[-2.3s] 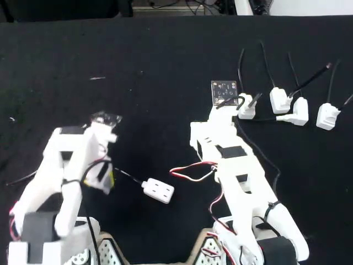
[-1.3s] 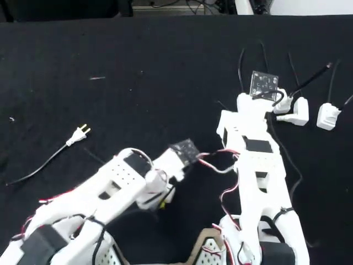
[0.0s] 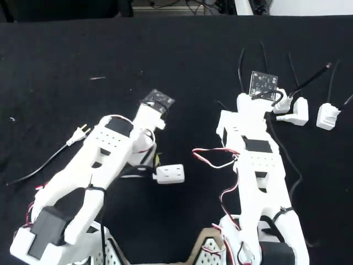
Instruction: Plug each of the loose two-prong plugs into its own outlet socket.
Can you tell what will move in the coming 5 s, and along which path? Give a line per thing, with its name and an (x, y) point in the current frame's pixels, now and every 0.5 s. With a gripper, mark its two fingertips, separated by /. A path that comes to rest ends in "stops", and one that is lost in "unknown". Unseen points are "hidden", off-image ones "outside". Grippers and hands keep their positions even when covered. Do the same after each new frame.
white two-prong plug with black cord: (78, 135) (78, 135) (78, 135) (78, 135) (79, 135) (84, 136) (102, 133) (119, 129) (148, 132) (175, 138) (176, 138)
left gripper: (158, 166)/(154, 177) (117, 165)/(111, 175) (77, 164)/(67, 173) (70, 139)/(64, 149) (82, 132)/(75, 140) (87, 133)/(82, 139) (109, 130)/(103, 136) (130, 127)/(123, 133) (159, 129)/(153, 136) (171, 140)/(165, 148) (131, 151)/(124, 160)
right gripper: (250, 119)/(244, 119) (238, 120)/(232, 120) (227, 121)/(221, 122) (225, 121)/(219, 122) (225, 121)/(219, 122) (227, 121)/(221, 122) (238, 120)/(231, 120) (248, 118)/(241, 119) (258, 134)/(249, 134) (254, 156)/(243, 157) (231, 146)/(220, 151)

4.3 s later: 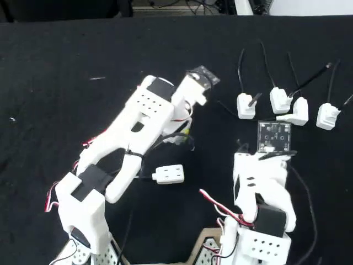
white two-prong plug with black cord: (175, 138) (176, 138) (177, 139) hidden hidden (181, 137) (198, 129) (204, 145) (206, 153) (187, 156) (192, 155)
left gripper: (185, 137)/(179, 144) (145, 147)/(138, 156) (107, 158)/(100, 168) (105, 173)/(98, 181) (104, 176)/(101, 182) stops
right gripper: (261, 159)/(250, 158) (239, 150)/(228, 153) (216, 141)/(205, 148) (189, 139)/(184, 151) (177, 136)/(177, 149) (182, 134)/(181, 140) (201, 127)/(196, 132) (207, 142)/(202, 148) (210, 148)/(201, 157) (192, 152)/(184, 158) (196, 152)/(187, 156)

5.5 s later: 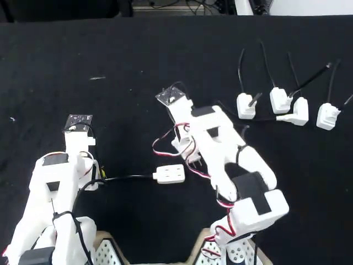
white two-prong plug with black cord: (193, 156) (201, 157) (208, 158) (208, 158) (200, 158) (197, 158) (196, 158) (194, 158) (206, 164) (205, 172) (207, 173)
right gripper: (196, 151)/(189, 155) (204, 152)/(196, 155) (213, 153)/(204, 155) (213, 149)/(205, 159) (204, 150)/(195, 159) (197, 151)/(198, 159) (195, 153)/(199, 160) (194, 155)/(197, 161) (208, 161)/(207, 168) (208, 169)/(206, 176) (210, 170)/(207, 177)

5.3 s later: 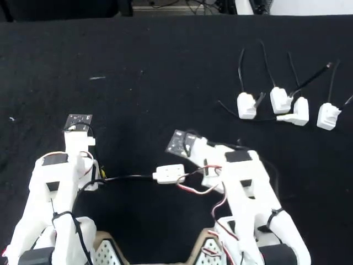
white two-prong plug with black cord: (208, 173) (209, 173) (185, 168) (155, 162) (125, 156) hidden hidden hidden (121, 160) (117, 159) (122, 165)
left gripper: (105, 176)/(101, 182) (105, 176)/(101, 182) (104, 171)/(97, 176) (102, 165)/(91, 168) (100, 158)/(85, 161) (95, 156)/(80, 159) (84, 155)/(70, 158) (101, 154)/(85, 157) (110, 156)/(94, 158) (111, 158)/(96, 161) (92, 150)/(77, 154)
right gripper: (211, 170)/(208, 177) (212, 170)/(209, 177) (187, 165)/(184, 172) (156, 159)/(154, 166) (126, 153)/(123, 160) (125, 159)/(122, 167) (123, 168)/(120, 176) (124, 167)/(121, 174) (122, 157)/(119, 165) (119, 156)/(116, 163) (123, 162)/(120, 169)

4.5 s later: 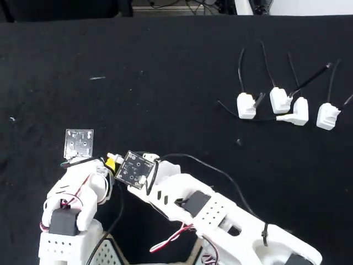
white two-prong plug with black cord: (117, 159) (122, 165) (119, 170) stops
left gripper: (111, 158)/(96, 161) (92, 150)/(77, 154) (97, 151)/(82, 154) (101, 150)/(85, 153) (101, 150)/(85, 153) (101, 150)/(85, 153) (101, 151)/(86, 154) (102, 152)/(86, 155) (102, 153)/(87, 156) (102, 153)/(86, 156) (101, 149)/(86, 152)
right gripper: (119, 156)/(116, 163) (123, 162)/(120, 169) (120, 167)/(117, 174) (117, 168)/(115, 176) stops

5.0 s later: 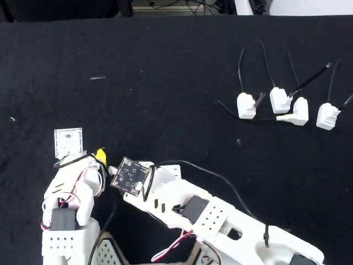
white two-prong plug with black cord: (117, 172) (113, 166) (111, 164) (110, 165) (112, 163) (117, 165) (119, 166) (123, 168) stops
left gripper: (101, 149)/(85, 152) (95, 139)/(80, 142) (93, 135)/(78, 138) (92, 127)/(77, 131) (86, 123)/(71, 127) (92, 119)/(76, 122) (91, 117)/(76, 119) (96, 119)/(80, 122) (104, 129)/(89, 130) (91, 122)/(76, 125) (96, 124)/(80, 126)
right gripper: (117, 169)/(115, 176) (113, 163)/(110, 170) (111, 160)/(107, 167) (110, 161)/(107, 168) (110, 157)/(106, 166) (114, 158)/(110, 168) (117, 159)/(112, 168) (121, 162)/(117, 171) stops

